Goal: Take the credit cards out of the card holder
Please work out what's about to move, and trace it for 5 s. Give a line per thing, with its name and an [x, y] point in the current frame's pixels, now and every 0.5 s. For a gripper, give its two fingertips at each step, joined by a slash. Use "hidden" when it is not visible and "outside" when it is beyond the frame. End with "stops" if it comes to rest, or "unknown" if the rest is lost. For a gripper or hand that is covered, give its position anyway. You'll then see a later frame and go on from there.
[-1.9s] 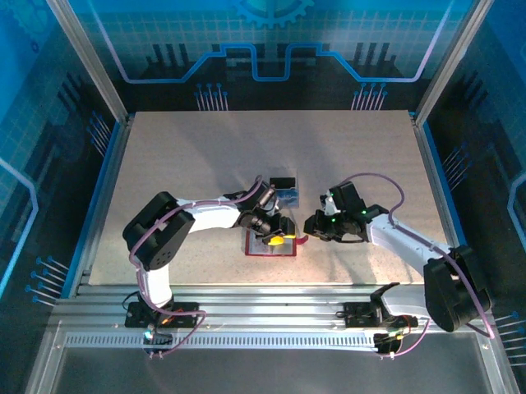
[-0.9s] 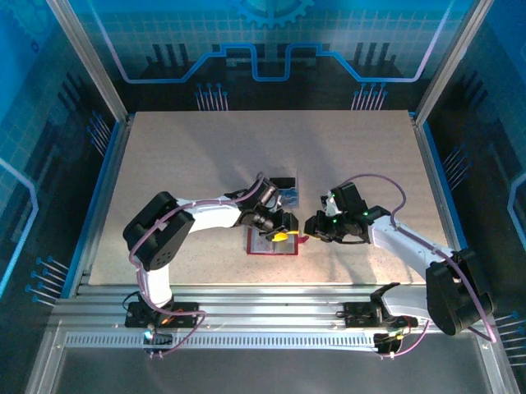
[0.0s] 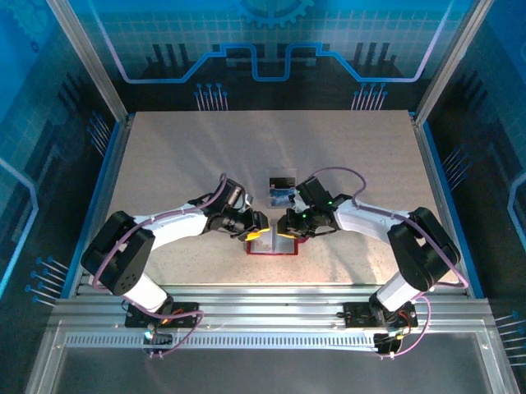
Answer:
robot's left gripper: [260, 234]/[268, 229] [260, 233]/[265, 230] [261, 234]/[262, 233] [260, 237]/[260, 237] stops
robot's right gripper: [278, 232]/[282, 234] [274, 233]/[277, 235] [271, 236]/[274, 237] [270, 236]/[273, 237] [269, 236]/[273, 238] [269, 237]/[273, 238] [271, 236]/[275, 238] [273, 237]/[277, 238] [267, 237]/[271, 238] [269, 240]/[272, 241] [271, 238]/[275, 239]

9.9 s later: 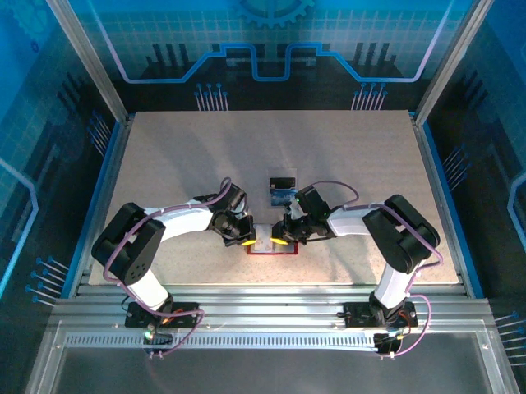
robot's right gripper: [271, 238]/[273, 239] [271, 237]/[275, 239] [273, 234]/[277, 235] [275, 234]/[279, 236] [275, 235]/[279, 237] [273, 236]/[277, 238] [273, 235]/[277, 237] [274, 236]/[276, 237] [276, 239]/[277, 239] [279, 237]/[280, 237] [288, 237]/[288, 237]

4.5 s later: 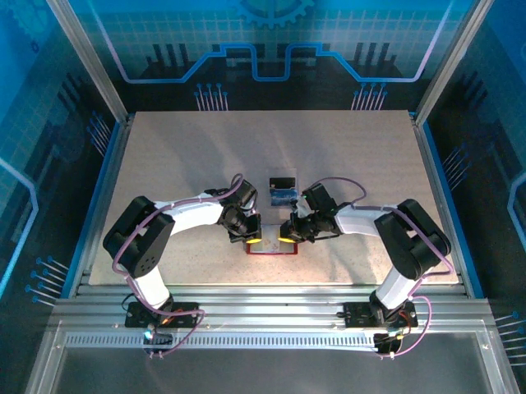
pale pink credit card: [271, 238] [275, 238] [278, 238] [281, 238] [281, 238] [281, 237] [284, 235] [294, 225] [293, 203] [288, 186] [282, 173]
robot's left gripper: [259, 240]/[259, 240] [259, 240]/[259, 240] [259, 240]/[259, 240] [259, 240]/[259, 240] [259, 240]/[259, 240] [259, 240]/[259, 240] [258, 240]/[258, 240] [256, 234]/[256, 234] [246, 231]/[247, 230] [240, 226]/[242, 226] [237, 226]/[238, 225]
robot's right gripper: [279, 237]/[280, 238] [287, 237]/[287, 237] [289, 236]/[289, 236] [286, 236]/[288, 237] [286, 237]/[287, 238] [285, 236]/[285, 237] [287, 233]/[287, 233] [296, 221]/[296, 221] [302, 204]/[302, 204] [294, 187]/[294, 186] [285, 169]/[285, 169]

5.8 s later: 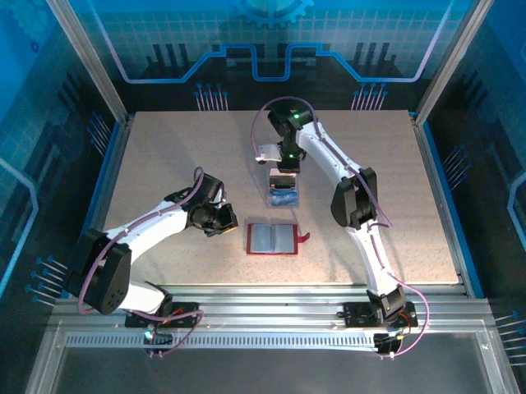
robot's left gripper: [234, 227]/[235, 226] [234, 228]/[235, 227] [234, 227]/[235, 227] [234, 227]/[235, 227] [234, 227]/[236, 227] [235, 227]/[236, 227] [235, 228]/[237, 227] [237, 228]/[238, 227] [246, 234]/[246, 234] [249, 243]/[249, 243] [249, 244]/[249, 244]
robot's right gripper: [284, 171]/[284, 171] [284, 177]/[284, 175] [282, 171]/[282, 167] [280, 168]/[280, 161] [280, 164]/[281, 158] [278, 167]/[280, 161] [279, 167]/[280, 160] [273, 172]/[277, 165] [269, 217]/[273, 216] [258, 237]/[262, 238] [259, 241]/[264, 242]

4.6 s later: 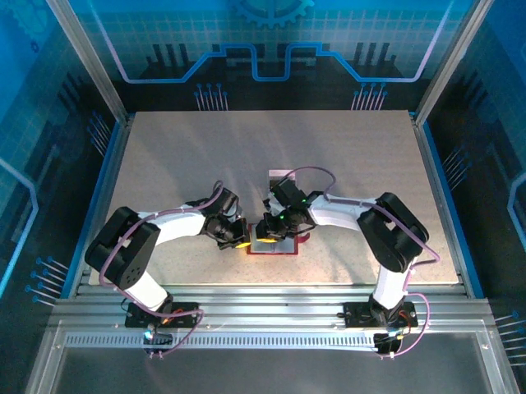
robot's left gripper: [249, 243]/[249, 243] [249, 244]/[249, 244] [248, 244]/[248, 244] [254, 238]/[254, 238] [256, 243]/[256, 243] [256, 241]/[259, 239] [259, 235]/[265, 232] [262, 237]/[267, 234] [265, 232]/[270, 229] [280, 229]/[290, 224] [289, 235]/[300, 232]
robot's right gripper: [258, 239]/[262, 240] [260, 241]/[265, 242] [263, 242]/[268, 243] [264, 242]/[269, 244] [267, 241]/[271, 243] [268, 240]/[272, 242] [269, 239]/[272, 242] [269, 239]/[272, 242] [280, 227]/[285, 230] [302, 217]/[307, 221] [307, 219]/[312, 222]

